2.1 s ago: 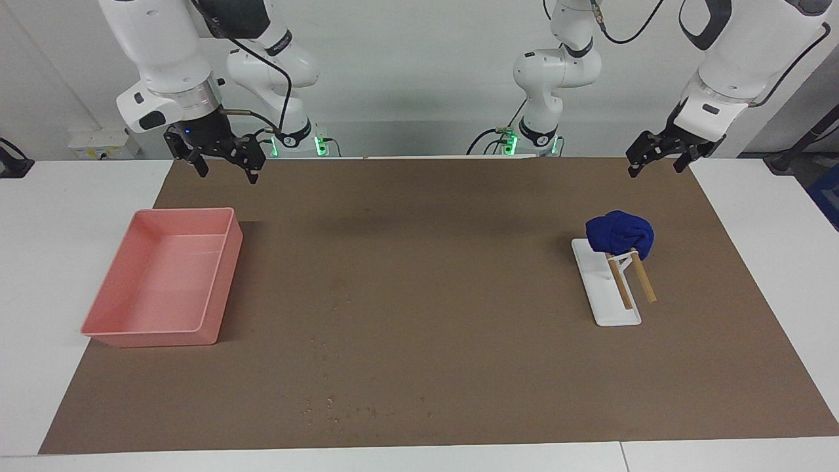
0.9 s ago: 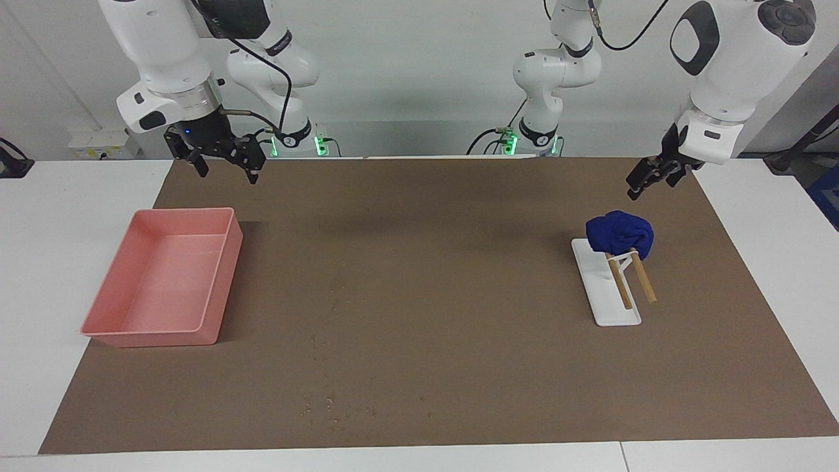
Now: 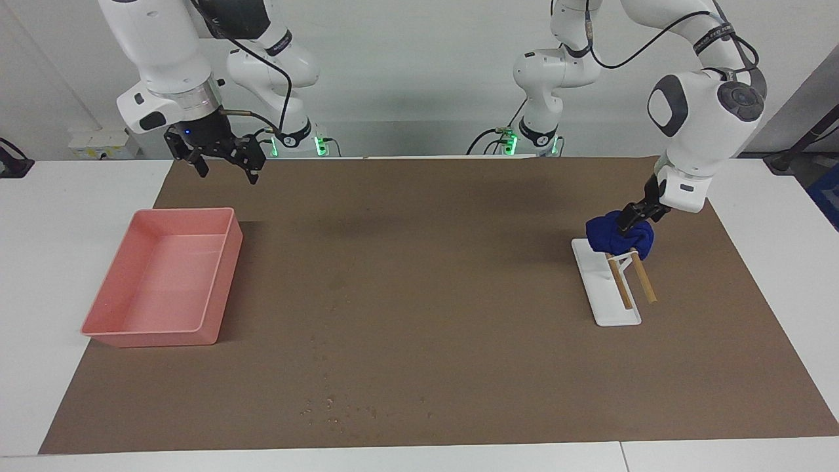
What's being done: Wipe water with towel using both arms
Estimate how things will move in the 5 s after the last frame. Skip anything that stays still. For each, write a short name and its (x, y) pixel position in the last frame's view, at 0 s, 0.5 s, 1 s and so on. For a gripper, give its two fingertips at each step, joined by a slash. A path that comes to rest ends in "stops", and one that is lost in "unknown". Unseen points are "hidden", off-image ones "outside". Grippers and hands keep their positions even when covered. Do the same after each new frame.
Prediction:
blue towel: (619, 233) (618, 234) (618, 231) (621, 221) (581, 209) (529, 201) (473, 198) (433, 175) (416, 166) stops
robot's left gripper: (622, 235)/(653, 222) (618, 239)/(649, 227) (625, 236)/(633, 233) (632, 220)/(637, 217) (592, 204)/(596, 200) (538, 195)/(540, 191) (483, 190)/(483, 185) (442, 165)/(442, 161) (420, 154)/(419, 151) stops
robot's right gripper: (207, 174)/(253, 180) (207, 174)/(253, 180) (207, 174)/(253, 180) (206, 174)/(252, 180) (232, 172)/(269, 186) (314, 168)/(330, 193) (386, 169)/(392, 199) (403, 167)/(407, 197) (412, 170)/(416, 197) (414, 185)/(414, 189) (412, 188)/(412, 188)

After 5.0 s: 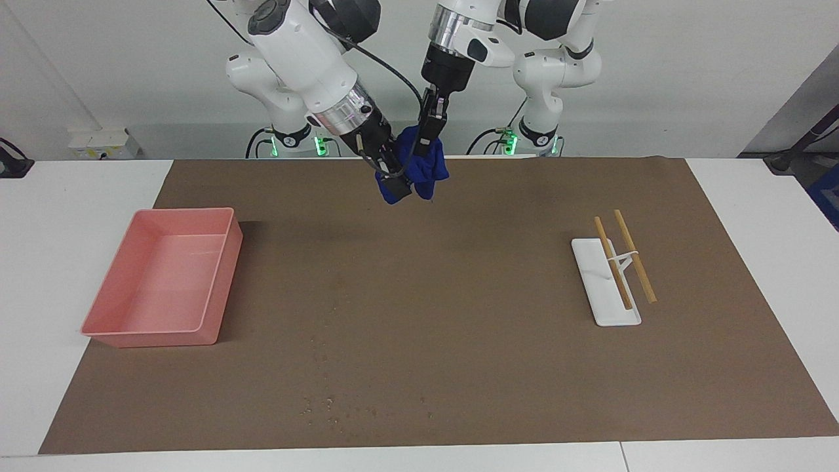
blue towel: (412, 165) (392, 183) (343, 239) (317, 313) (301, 364) (311, 367) (315, 340) (322, 306) (336, 271) (349, 242) (349, 257)
robot's left gripper: (418, 154)/(418, 151) (420, 159)/(418, 145) (457, 176)/(456, 150) (548, 202)/(553, 171) (623, 199)/(643, 173) (654, 188)/(688, 175) (661, 184)/(703, 176) (657, 181)/(702, 176) (640, 181)/(685, 178) stops
robot's right gripper: (412, 188)/(412, 188) (394, 200)/(394, 200) (343, 260)/(343, 260) (314, 335)/(314, 335) (299, 398)/(299, 398) (313, 383)/(313, 383) (309, 350)/(309, 350) (317, 304)/(317, 304) (333, 265)/(333, 265) (345, 241)/(345, 241) (353, 264)/(353, 264)

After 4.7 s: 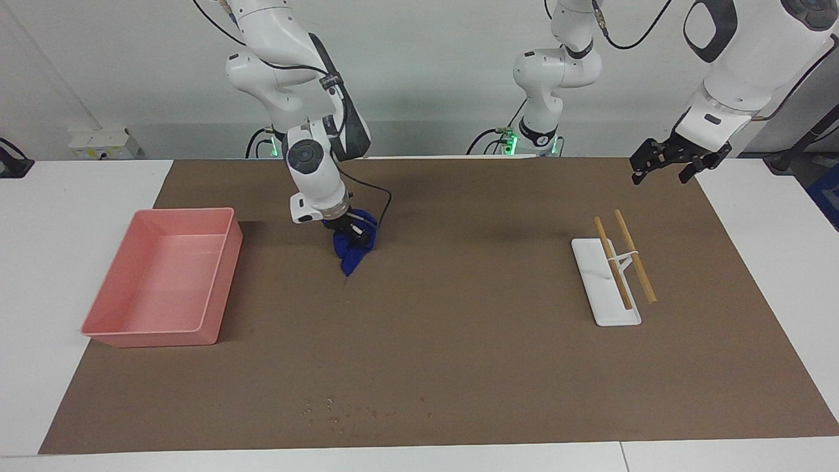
blue towel: (354, 239) (347, 267) (323, 308) (256, 281) (194, 249) (164, 225) (187, 231) (198, 240) (204, 250) stops
robot's right gripper: (351, 242)/(351, 242) (352, 277)/(352, 277) (321, 328)/(321, 328) (270, 326)/(270, 326) (170, 254)/(170, 254) (169, 231)/(169, 231) (184, 243)/(184, 243) (195, 244)/(200, 246) (178, 234)/(208, 242) (184, 212)/(221, 218) (216, 189)/(257, 195)

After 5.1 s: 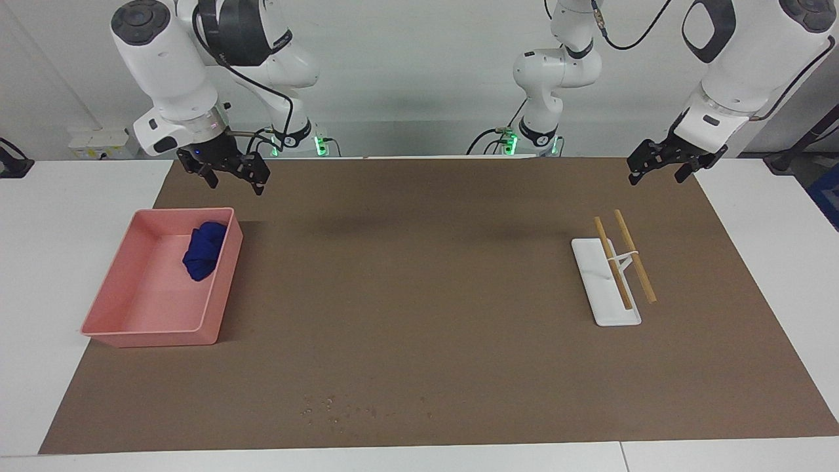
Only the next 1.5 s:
robot's right gripper: (216, 184)/(259, 191) (203, 176)/(248, 183) stops

